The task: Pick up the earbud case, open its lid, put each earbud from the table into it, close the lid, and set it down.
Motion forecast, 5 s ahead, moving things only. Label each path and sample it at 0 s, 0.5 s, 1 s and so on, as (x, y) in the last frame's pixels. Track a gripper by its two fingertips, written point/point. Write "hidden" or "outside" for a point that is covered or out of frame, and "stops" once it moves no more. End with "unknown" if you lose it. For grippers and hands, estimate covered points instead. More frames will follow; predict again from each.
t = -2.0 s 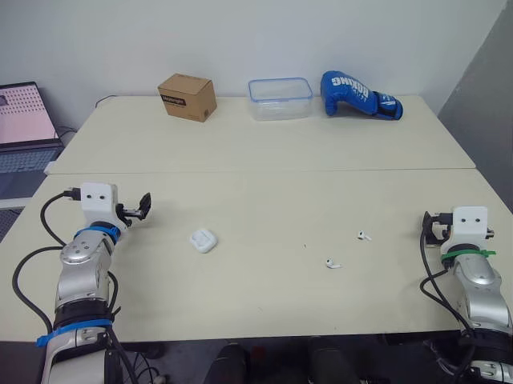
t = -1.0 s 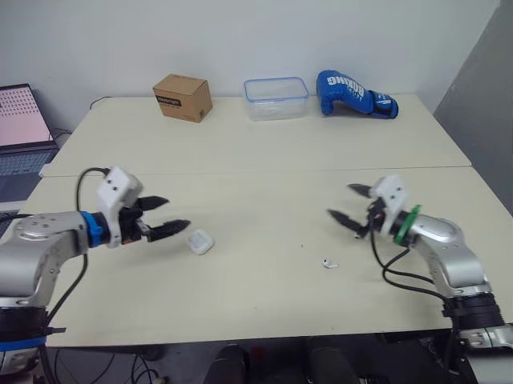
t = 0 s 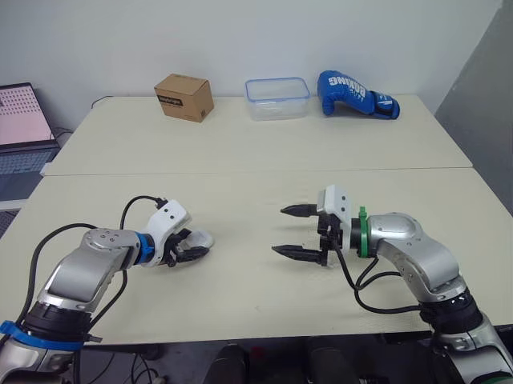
white earbud case: (200, 240) (244, 176) (264, 182) (275, 172) (277, 187) (267, 190) (262, 189) (250, 182) (252, 180) (255, 172) (253, 159)
left gripper: (210, 250)/(191, 231) (249, 191)/(242, 160) (263, 200)/(266, 167) (268, 202)/(266, 161) (260, 193)/(259, 168) (259, 195)/(261, 175) (260, 196)/(262, 181) (252, 191)/(248, 178) (254, 191)/(250, 178) (258, 184)/(252, 173) (259, 171)/(249, 161)
right gripper: (272, 248)/(280, 210) (254, 202)/(271, 186) (244, 193)/(265, 182) (261, 181)/(275, 175) (269, 196)/(281, 185) (259, 198)/(271, 187) (254, 196)/(267, 186) (266, 190)/(288, 166) (257, 188)/(280, 168) (283, 189)/(305, 172) (314, 252)/(325, 226)

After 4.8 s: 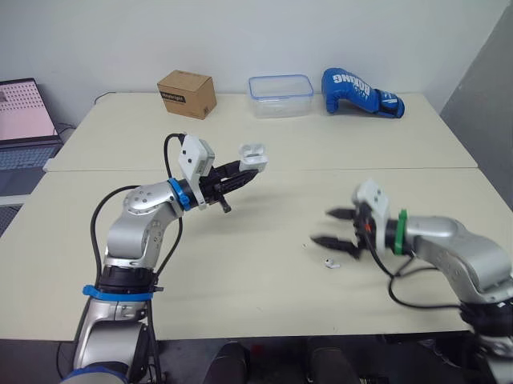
white earbud case: (253, 158) (252, 159) (255, 159) (255, 167) (254, 171) (253, 173) (269, 165) (276, 152) (279, 152) (280, 154) (282, 156)
white earbud: (331, 263) (329, 262) (360, 262) (437, 266) (464, 271) (461, 271) (334, 164) (285, 141) (278, 147) (278, 151) (281, 153)
left gripper: (259, 170)/(249, 161) (259, 171)/(248, 162) (262, 171)/(251, 163) (261, 178)/(251, 171) (261, 183)/(250, 176) (261, 183)/(249, 177) (276, 176)/(265, 169) (285, 165)/(273, 157) (287, 165)/(275, 157) stops
right gripper: (310, 238)/(325, 213) (319, 274)/(325, 246) (353, 269)/(355, 256) (432, 271)/(433, 262) (459, 280)/(460, 262) (454, 280)/(455, 268) (326, 168)/(332, 161) (278, 143)/(286, 138) (271, 149)/(279, 145) (271, 152)/(282, 147) (272, 152)/(290, 146)

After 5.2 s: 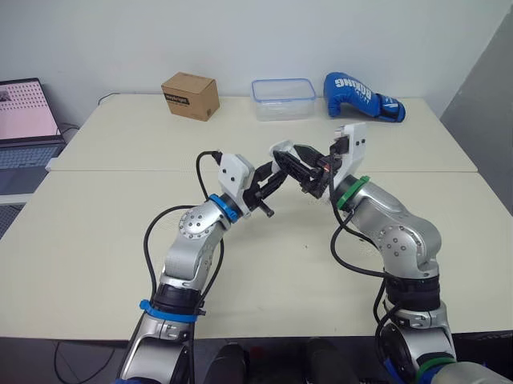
white earbud case: (282, 156) (285, 158) (275, 158) (248, 173) (248, 175) (248, 176) (248, 178) (248, 180) stops
white earbud: (282, 154) (310, 230) (369, 274) (369, 278) (371, 278) (373, 278) (375, 279) stops
left gripper: (289, 169)/(278, 161) (292, 170)/(281, 162) (282, 169)/(271, 162) (256, 182)/(244, 177) (256, 185)/(244, 179) (256, 187)/(244, 181) (256, 188)/(244, 183) (256, 190)/(244, 185) stops
right gripper: (273, 152)/(293, 146) (279, 152)/(299, 146) (296, 138)/(315, 134) (350, 211)/(365, 196) (353, 243)/(371, 228) (357, 274)/(377, 260) (366, 283)/(382, 272) (378, 285)/(388, 277) (390, 287)/(394, 283) stops

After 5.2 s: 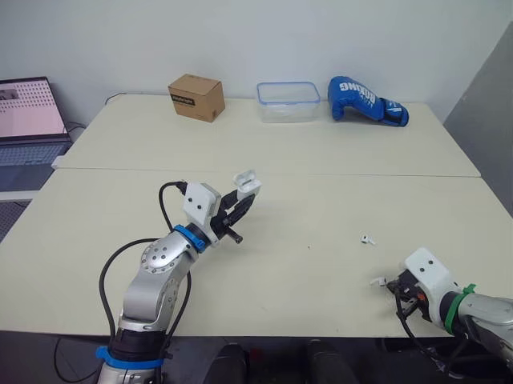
white earbud case: (248, 184) (247, 183) (248, 182) (247, 184) (247, 184) (247, 185) (248, 190) (250, 198) (248, 199) (245, 200) (244, 200)
white earbud: (378, 282) (368, 277) (356, 272) (345, 272) (339, 277) (335, 281) (336, 282) (336, 282) (335, 282) (334, 282) (366, 283)
left gripper: (255, 194)/(244, 188) (255, 194)/(244, 188) (256, 193)/(244, 187) (255, 194)/(244, 189) (255, 195)/(244, 189) (255, 195)/(244, 190) (256, 199)/(245, 194) (258, 207)/(247, 202) (256, 208)/(245, 203) (253, 209)/(242, 204) (252, 209)/(241, 204)
right gripper: (386, 286)/(390, 282) (375, 279)/(379, 275) (362, 272)/(366, 268) (350, 268)/(354, 264) (339, 271)/(343, 267) (336, 268)/(340, 263) (346, 267)/(352, 253) (336, 299)/(347, 267) (335, 294)/(342, 273) (333, 290)/(336, 279) (368, 293)/(367, 281)

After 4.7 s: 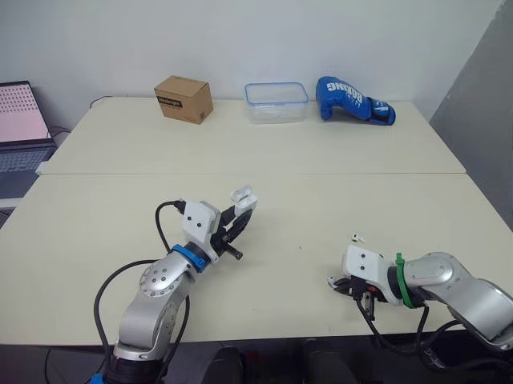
white earbud case: (244, 200) (244, 200) (243, 201) (243, 203) (243, 204) (243, 201) (249, 194) (273, 165) (286, 155) stops
white earbud: (333, 282) (387, 283) (441, 284) (449, 282) (449, 282) (446, 282) (400, 260) (324, 169) (290, 138) (289, 147) (289, 154)
left gripper: (252, 209)/(241, 204) (252, 210)/(241, 204) (251, 210)/(240, 205) (251, 213)/(240, 207) (251, 214)/(240, 208) (251, 210)/(240, 205) (258, 203)/(246, 198) (281, 176)/(269, 169) (294, 166)/(282, 159) stops
right gripper: (333, 288)/(334, 281) (392, 296)/(389, 280) (451, 305)/(444, 280) (451, 300)/(445, 276) (446, 293)/(442, 271) (444, 290)/(442, 275) (395, 265)/(397, 255) (317, 171)/(324, 165) (282, 139)/(292, 135) (281, 148)/(291, 144) (283, 152)/(296, 148)

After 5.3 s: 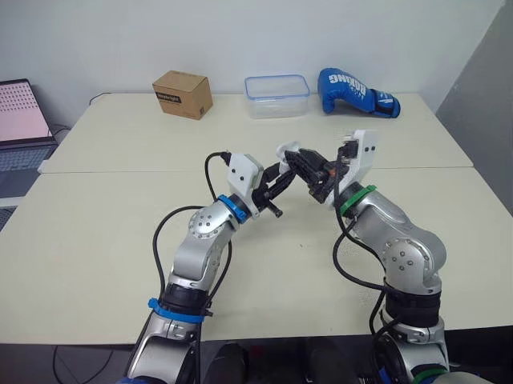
white earbud case: (289, 157) (281, 164) (274, 172) (270, 176) (269, 176) (268, 177) (267, 178) (268, 178) (271, 176) (281, 164) (286, 162)
white earbud: (289, 157) (281, 166) (273, 175) (268, 180) (267, 180) (266, 180) (265, 181) (266, 181) (269, 179) (279, 167) (284, 165)
white earbud: hidden hidden hidden (363, 234) (396, 244) (444, 262) (447, 265) (430, 260) (358, 225) (293, 143) (302, 151)
left gripper: (295, 170)/(285, 162) (288, 177)/(277, 169) (281, 184)/(270, 176) (277, 188)/(265, 180) (276, 188)/(265, 181) (275, 188)/(264, 182) (274, 189)/(263, 182) (275, 189)/(264, 183) (279, 187)/(267, 180) (289, 176)/(277, 168) (293, 174)/(281, 166)
right gripper: (285, 152)/(299, 149) (311, 186)/(321, 179) (338, 220)/(343, 208) (356, 240)/(359, 227) (392, 249)/(393, 239) (442, 268)/(440, 254) (447, 271)/(443, 253) (428, 265)/(427, 255) (355, 229)/(357, 221) (286, 147)/(293, 139) (296, 156)/(304, 148)

